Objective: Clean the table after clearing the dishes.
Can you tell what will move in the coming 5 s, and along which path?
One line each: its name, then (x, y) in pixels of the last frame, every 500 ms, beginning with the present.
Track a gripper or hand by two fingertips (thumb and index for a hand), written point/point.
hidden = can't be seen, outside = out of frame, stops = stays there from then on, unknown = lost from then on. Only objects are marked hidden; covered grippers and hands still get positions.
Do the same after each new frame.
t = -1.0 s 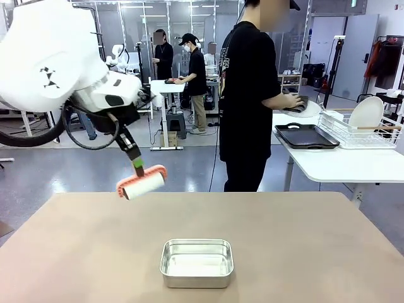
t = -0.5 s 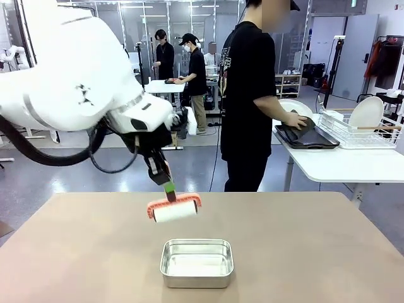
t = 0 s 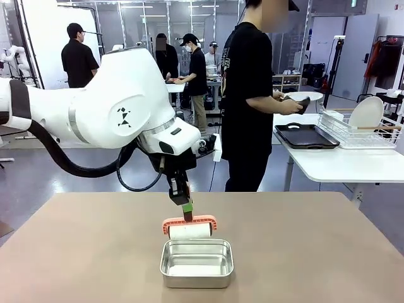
pink lint roller: (189, 218) (188, 217) (192, 226) (195, 236) (197, 242) stops
white plate: (303, 97) (304, 97) (325, 103) (346, 109) (359, 113) stops
dark gray dishcloth: (297, 104) (295, 100) (291, 106) (287, 112) (284, 117) (286, 119) stops
human hand on the left: (298, 103)/(303, 107) (300, 100)/(300, 105) (324, 96)/(326, 101) (348, 93)/(351, 96) (359, 94)/(363, 96) (350, 103)/(354, 104) (342, 112)/(346, 112) (284, 143)/(280, 150) (255, 147)/(249, 154) (230, 151)/(226, 157) (173, 168)/(170, 174)
human hand on the right: (284, 94)/(286, 99) (285, 95)/(288, 99) (286, 100)/(287, 104) (286, 104)/(285, 109) (286, 108)/(284, 113) (283, 111)/(282, 115) (281, 113)/(281, 117) outside outside (254, 149)/(253, 154) (250, 160)/(250, 165)
robot's left gripper: (189, 208)/(189, 203) (188, 206)/(188, 201) (192, 221)/(192, 216) (199, 234)/(200, 228) (198, 235)/(199, 229) (200, 236)/(200, 230) (200, 236)/(201, 230) (200, 236)/(201, 230) (198, 237)/(201, 215) (197, 237)/(200, 215) (193, 230)/(196, 209)

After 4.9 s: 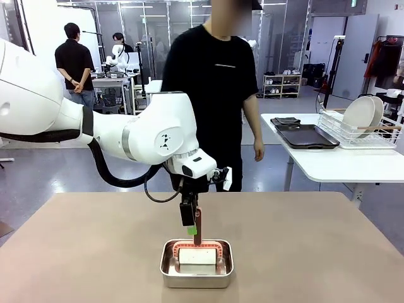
human hand on the left: (177, 166)/(174, 172) (157, 178)/(155, 184) (161, 185)/(157, 192) (161, 188)/(157, 194) (148, 188)/(145, 195) (147, 188)/(144, 196) (151, 189)/(148, 196) (156, 189)/(152, 197) stops
human hand on the right: (256, 156)/(258, 161) (223, 178)/(222, 184) (234, 186)/(237, 191) (229, 190)/(233, 196) (221, 189)/(224, 196) (218, 189)/(221, 196) (218, 189)/(221, 196) (221, 189)/(224, 197) (222, 189)/(225, 197) stops
robot's left gripper: (193, 233)/(197, 212) (192, 223)/(194, 204) (192, 225)/(194, 205) (192, 225)/(194, 205) (192, 225)/(194, 205) (181, 205)/(178, 189) (140, 171)/(136, 173) (55, 162)/(61, 172) outside/(1, 204) outside/(1, 212) outside

